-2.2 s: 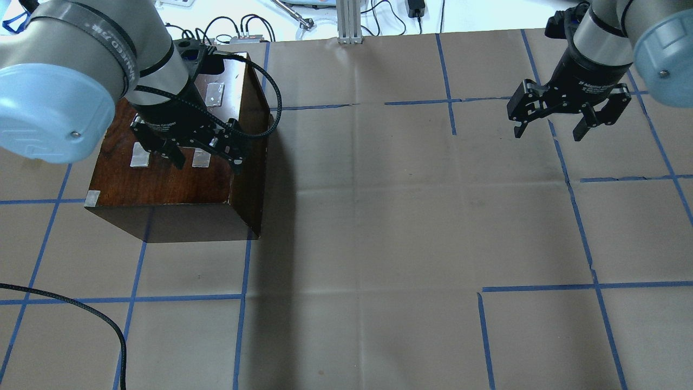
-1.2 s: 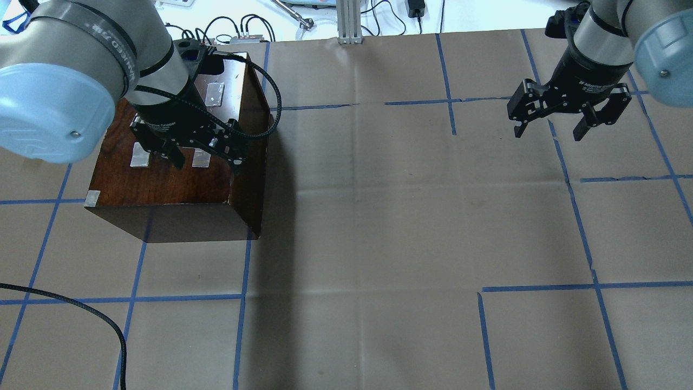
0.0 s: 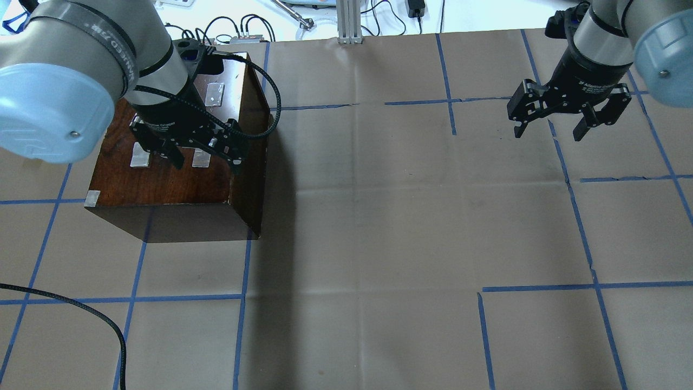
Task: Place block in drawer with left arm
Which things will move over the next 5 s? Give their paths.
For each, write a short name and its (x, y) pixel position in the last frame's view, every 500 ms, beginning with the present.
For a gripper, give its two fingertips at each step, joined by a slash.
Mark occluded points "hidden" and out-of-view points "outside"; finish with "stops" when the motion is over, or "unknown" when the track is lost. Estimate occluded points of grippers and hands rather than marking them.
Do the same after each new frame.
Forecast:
robot's left gripper: (185, 164)/(237, 168) (184, 164)/(237, 168) (179, 159)/(232, 163) (160, 155)/(213, 157) (88, 137)/(139, 136) (35, 128)/(79, 126) (41, 139)/(76, 133) (61, 145)/(89, 135) (69, 142)/(96, 132) (79, 135)/(104, 125) (87, 138)/(112, 128)

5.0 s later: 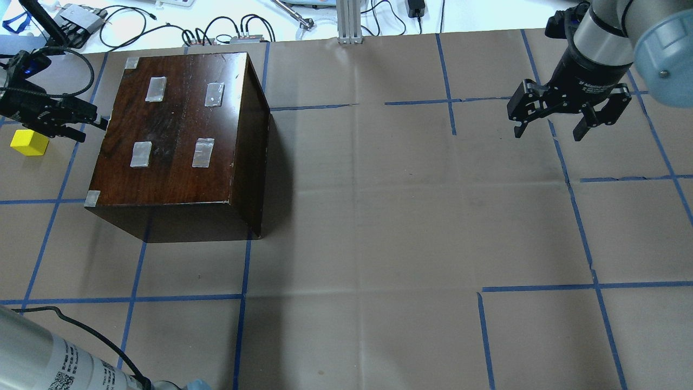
light wooden drawer: hidden hidden hidden hidden (140, 147) (129, 148) (116, 148) (104, 149) (96, 149) (88, 149) (85, 149)
robot's left gripper: (86, 137)/(111, 127) (94, 143)/(117, 133) (95, 146)/(119, 135) (91, 147)/(115, 137) (80, 149)/(107, 141) (70, 150)/(98, 143) (50, 155)/(80, 148) (34, 160)/(66, 153) (24, 165)/(56, 158) (15, 163)/(48, 157) outside/(29, 147)

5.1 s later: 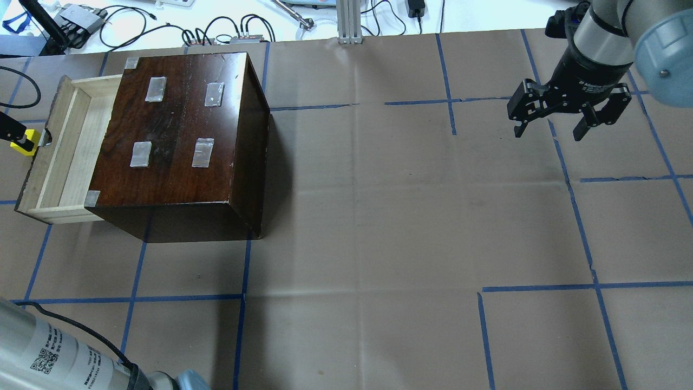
yellow block: (29, 142) (29, 142) (29, 142) (29, 142) (29, 142) (29, 142) (28, 142) (23, 138) (9, 122) (36, 128) (64, 140)
robot's left gripper: outside/(26, 146) outside/(20, 138) outside/(33, 137) (3, 140)/(38, 137) (9, 142)/(43, 139) (15, 144)/(47, 142) (20, 147)/(46, 144) (14, 138)/(34, 137) (1, 121)/(23, 120) (29, 134)/(52, 132) (71, 150)/(94, 148)

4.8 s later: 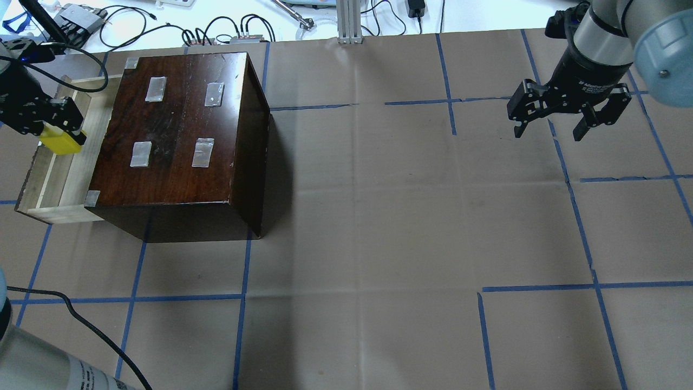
yellow block: (61, 138) (70, 143) (79, 149) (83, 154) stops
robot's left gripper: (62, 146)/(86, 143) (77, 153)/(100, 150) (81, 155)/(103, 152) (76, 154)/(106, 150) (59, 141)/(97, 137) (41, 108)/(88, 106) (136, 98)/(188, 95) (197, 136)/(249, 135) (198, 143)/(250, 143) stops

